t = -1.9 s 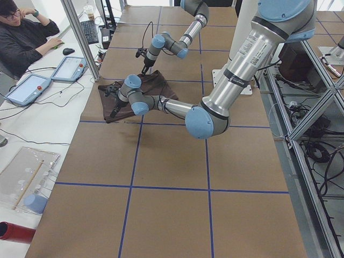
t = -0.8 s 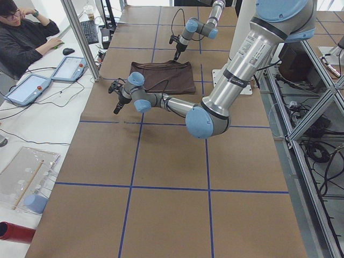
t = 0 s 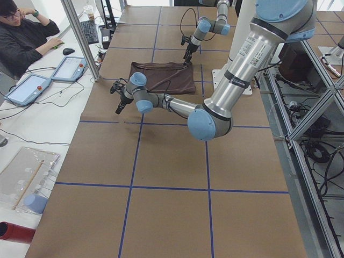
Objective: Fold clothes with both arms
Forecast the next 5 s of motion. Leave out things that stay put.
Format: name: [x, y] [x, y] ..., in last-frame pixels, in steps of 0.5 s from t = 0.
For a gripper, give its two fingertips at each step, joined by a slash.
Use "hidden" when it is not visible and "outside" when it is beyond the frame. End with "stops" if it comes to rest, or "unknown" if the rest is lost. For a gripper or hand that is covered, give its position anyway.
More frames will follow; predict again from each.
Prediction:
robot's left gripper: [117, 113]/[123, 103] [118, 115]/[124, 105] [118, 115]/[125, 105] [119, 115]/[125, 105] [119, 115]/[125, 106] [119, 115]/[125, 105] [120, 113]/[126, 104] [142, 101]/[145, 89] [176, 90]/[175, 81] [189, 91]/[188, 85] [193, 93]/[191, 86]
robot's right gripper: [183, 65]/[183, 59] [186, 67]/[185, 62] [186, 67]/[185, 64] [185, 65]/[185, 65] [185, 63]/[185, 63] [186, 61]/[186, 61] [186, 62]/[185, 59] [182, 55]/[182, 52] [179, 51]/[179, 49] stops

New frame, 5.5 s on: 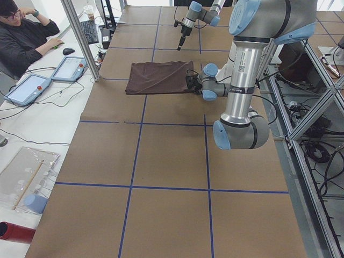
robot's left gripper: [194, 92]/[193, 86] [193, 89]/[193, 89] [193, 89]/[193, 88] [193, 88]/[193, 88] [193, 88]/[193, 88] [194, 88]/[193, 88] [193, 88]/[193, 88] [193, 88]/[193, 88] [193, 88]/[193, 88] [194, 84]/[194, 84] [201, 75]/[201, 75]
robot's right gripper: [178, 51]/[179, 48] [178, 51]/[179, 48] [177, 55]/[181, 52] [183, 63]/[187, 59] [185, 67]/[190, 62] [185, 69]/[189, 65] [186, 70]/[190, 66] [186, 69]/[188, 67] [186, 68]/[187, 68] [186, 66]/[186, 66] [191, 59]/[191, 59]

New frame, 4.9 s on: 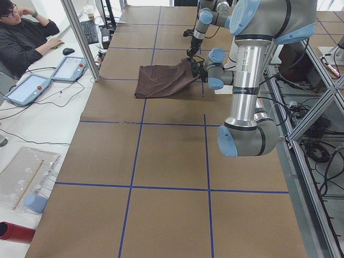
dark brown garment: [166, 80] [170, 80] [175, 81] [178, 81] [177, 82] stops
robot's left gripper: [200, 78]/[200, 78] [206, 65]/[206, 65] [200, 67]/[200, 66] [183, 71]/[183, 71] [172, 78]/[172, 78] [168, 88]/[168, 87] [166, 89]/[166, 89] [164, 89]/[164, 89] [164, 90]/[164, 90] [164, 90]/[164, 90] [163, 91]/[163, 86]
robot's right gripper: [189, 61]/[189, 60] [201, 50]/[202, 49] [197, 54]/[197, 54] [184, 59]/[184, 59] [176, 63]/[176, 63] [174, 67]/[175, 67] [173, 67]/[174, 67] [170, 68]/[171, 67] [169, 69]/[169, 68] stops

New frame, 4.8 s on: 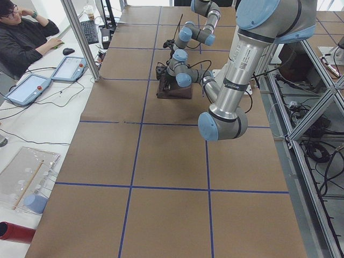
robot's left gripper: [164, 90]/[164, 89] [162, 92]/[163, 83] [162, 92]/[163, 82] [162, 92]/[163, 82] [162, 92]/[163, 82] [163, 94]/[163, 83] [161, 98]/[162, 88] [155, 102]/[156, 93] [144, 104]/[146, 95] [146, 98]/[148, 88] [153, 96]/[156, 86]
robot's right gripper: [168, 69]/[169, 68] [168, 70]/[172, 66] [173, 75]/[177, 69] [169, 76]/[172, 68] [153, 69]/[157, 61] [143, 62]/[147, 55] [143, 59]/[148, 53] [144, 58]/[149, 52] [144, 58]/[149, 52] [147, 58]/[151, 52] [157, 45]/[159, 39]

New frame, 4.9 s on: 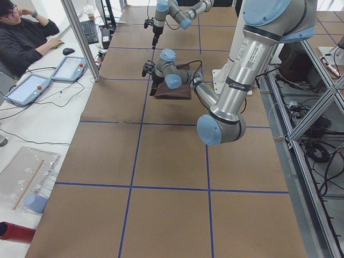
robot's left gripper: [151, 96]/[154, 85] [155, 105]/[160, 95] [153, 131]/[161, 118] [156, 163]/[162, 147] [165, 177]/[169, 159] [173, 185]/[176, 165] [171, 182]/[175, 163] stops
robot's right gripper: [154, 48]/[157, 42] [165, 28]/[165, 22] [175, 11]/[175, 6] [179, 6]/[180, 2] [183, 4]/outside [185, 5]/outside stops

